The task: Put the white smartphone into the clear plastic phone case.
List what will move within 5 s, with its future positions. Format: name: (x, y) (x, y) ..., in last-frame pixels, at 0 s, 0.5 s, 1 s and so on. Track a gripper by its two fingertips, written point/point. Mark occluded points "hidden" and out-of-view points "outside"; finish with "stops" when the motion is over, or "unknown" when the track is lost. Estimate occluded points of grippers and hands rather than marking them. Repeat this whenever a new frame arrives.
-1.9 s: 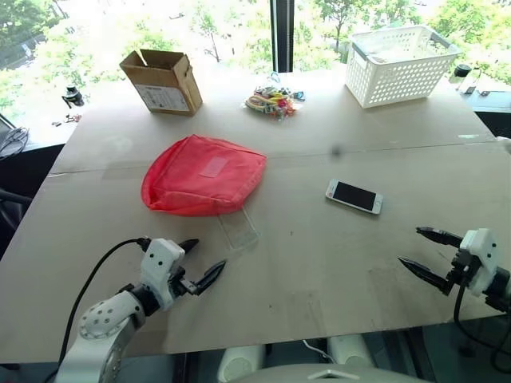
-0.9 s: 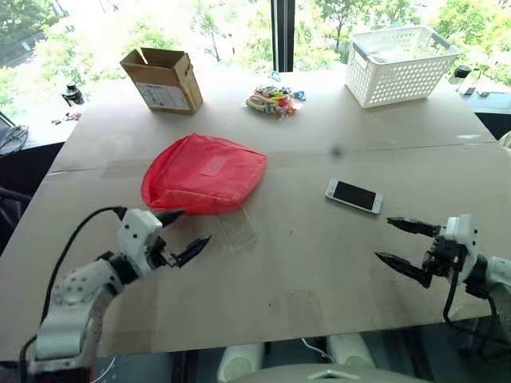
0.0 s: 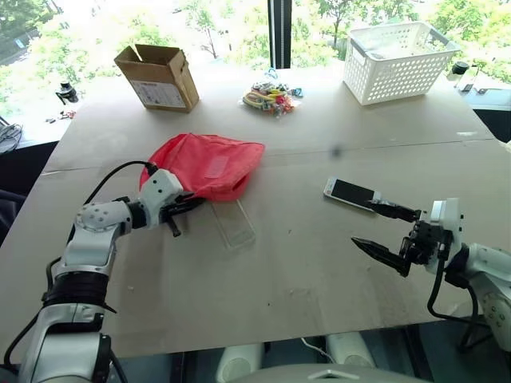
red fabric pouch: (201, 168) (152, 145) (134, 141) (137, 145) (141, 147) stops
clear plastic phone case: (233, 221) (233, 221) (233, 221) (232, 219) (228, 213) (238, 208) (283, 202) (290, 217) stops
left gripper: (204, 198)/(205, 200) (167, 169)/(169, 172) (192, 170)/(198, 191) (223, 200)/(223, 229) (231, 220)/(231, 234) (251, 227)/(251, 232) (311, 210)/(311, 214) (319, 216)/(324, 222) (299, 177)/(319, 201) (279, 179)/(290, 218) (270, 188)/(280, 227)
right gripper: (366, 203)/(350, 238) (357, 184)/(340, 220) (356, 201)/(343, 238) (358, 224)/(349, 264) (357, 225)/(347, 265) (357, 222)/(347, 262) (358, 219)/(346, 258) (360, 213)/(346, 250) (365, 198)/(349, 229) (367, 188)/(356, 215) (366, 187)/(360, 211)

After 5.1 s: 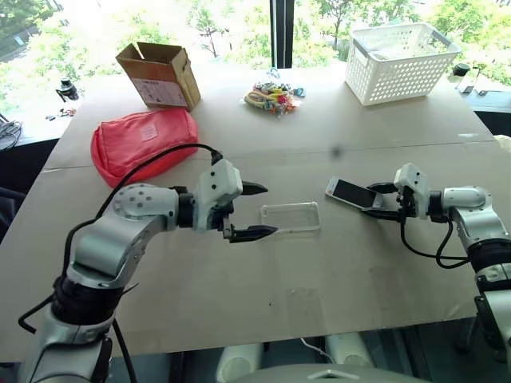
white smartphone: (354, 195) (349, 196) (327, 202) (312, 210) (311, 211) (311, 211) (311, 212) (313, 213) (315, 214) (316, 208) (317, 203)
left gripper: (268, 190)/(279, 229) (267, 189)/(279, 226) (279, 194)/(283, 206) (284, 203)/(284, 205) (297, 212)/(297, 215) (293, 213)/(293, 215) (291, 215)/(291, 217) (290, 216)/(290, 219) (292, 216)/(292, 219) (292, 218)/(292, 221) (285, 219)/(286, 221)
right gripper: (366, 188)/(360, 211) (360, 188)/(356, 212) (336, 189)/(338, 217) (319, 193)/(324, 223) (318, 196)/(323, 224) (318, 195)/(323, 223) (314, 200)/(319, 226) (309, 206)/(315, 230) (309, 195)/(317, 228) (319, 198)/(323, 216) (326, 199)/(326, 204)

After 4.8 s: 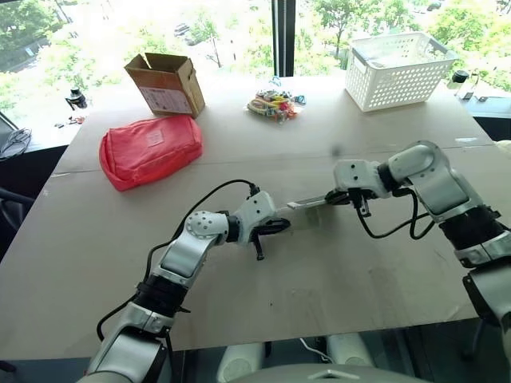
clear plastic phone case: (293, 219) (294, 225) (292, 228) (291, 227) (291, 226) (290, 226) (288, 220) (285, 217) stops
white smartphone: (316, 202) (317, 205) (314, 204) (311, 198) (312, 206) (316, 224) (313, 212) (309, 202) (308, 198) stops
left gripper: (291, 222)/(291, 224) (278, 214)/(278, 216) (277, 215)/(277, 217) (279, 217)/(279, 219) (280, 215)/(280, 217) (281, 213)/(281, 215) (284, 207)/(284, 209) (286, 201)/(286, 203) (287, 199)/(287, 201) (292, 204)/(292, 206) (295, 208)/(295, 210)
right gripper: (325, 197)/(326, 202) (327, 202)/(327, 206) (323, 201)/(323, 205) (320, 195)/(321, 200) (323, 202)/(324, 208) (329, 219)/(330, 224) (323, 208)/(324, 213) (317, 198)/(319, 203) (316, 192)/(317, 198) (316, 191)/(317, 197) (317, 186)/(314, 214)

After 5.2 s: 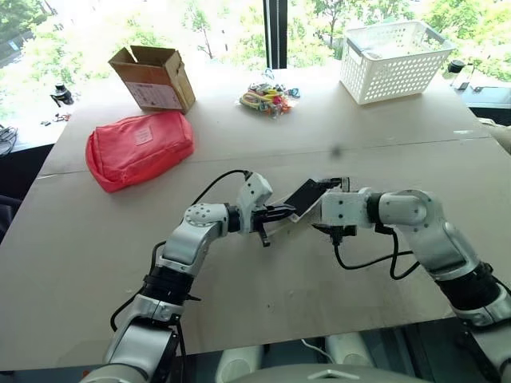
clear plastic phone case: (283, 214) (283, 214) (283, 214) (283, 214) (283, 214) (283, 214) (291, 215) (298, 219) stops
white smartphone: (305, 199) (306, 198) (305, 198) (304, 204) (304, 204) (304, 204) (310, 205) (320, 213) (325, 213) stops
left gripper: (296, 208)/(296, 211) (294, 207)/(294, 210) (293, 206)/(293, 208) (289, 204)/(289, 206) (273, 192)/(273, 195) (263, 181)/(263, 183) (303, 187)/(304, 189) (323, 192)/(323, 195) (325, 190)/(326, 193) (313, 184)/(313, 186) (285, 191)/(285, 193)
right gripper: (316, 183)/(311, 225) (336, 156)/(318, 172) (326, 179)/(313, 188) (326, 184)/(324, 187) (332, 194)/(330, 196) (334, 227)/(334, 230) (308, 237)/(308, 241) (299, 236)/(299, 240) (299, 233)/(299, 236) (310, 224)/(309, 234) (345, 195)/(344, 230)

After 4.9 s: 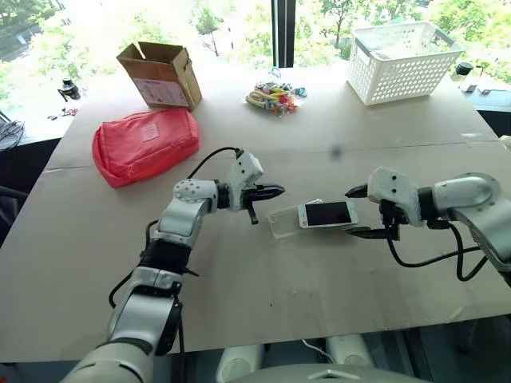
white smartphone: (327, 214) (326, 213) (325, 213) (323, 210) (322, 203) (322, 206) (323, 210) (325, 213) (328, 214) (329, 214) (323, 214)
left gripper: (285, 188)/(285, 191) (283, 201)/(283, 204) (281, 214)/(281, 217) (281, 210)/(281, 214) (287, 208)/(287, 212) (297, 209)/(297, 212) (304, 210)/(304, 213) (306, 211)/(306, 214) (306, 213)/(306, 215) (304, 213)/(304, 215) (298, 212)/(298, 215)
right gripper: (345, 195)/(343, 231) (344, 196)/(346, 228) (343, 198)/(349, 226) (341, 194)/(347, 223) (336, 183)/(347, 210) (336, 185)/(348, 211) (338, 190)/(350, 215) (333, 196)/(347, 228) (344, 186)/(351, 217) (356, 203)/(357, 212) (352, 209)/(353, 212)

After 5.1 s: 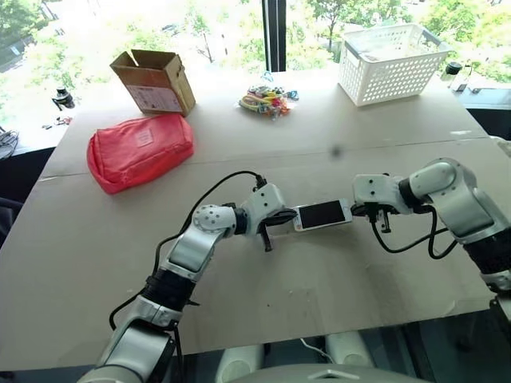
clear plastic phone case: (293, 220) (293, 221) (293, 221) (297, 222) (308, 220) (310, 217) (303, 216) (300, 217) (302, 219) stops
white smartphone: (322, 215) (320, 215) (318, 215) (317, 215) (316, 217) (312, 214) (304, 214) stops
left gripper: (297, 212)/(297, 215) (284, 214)/(284, 216) (270, 215)/(270, 218) (267, 217)/(267, 219) (277, 215)/(277, 218) (280, 207)/(280, 210) (276, 203)/(276, 205) (273, 203)/(273, 205) (264, 213)/(264, 215) (268, 218)/(268, 220) (270, 219)/(270, 221)
right gripper: (350, 209)/(351, 212) (349, 208)/(349, 212) (347, 208)/(348, 211) (345, 208)/(346, 211) (344, 208)/(345, 211) (341, 209)/(342, 212) (333, 215)/(333, 219) (330, 217)/(330, 220) (337, 218)/(337, 221) (328, 213)/(328, 217) (320, 207)/(321, 211)

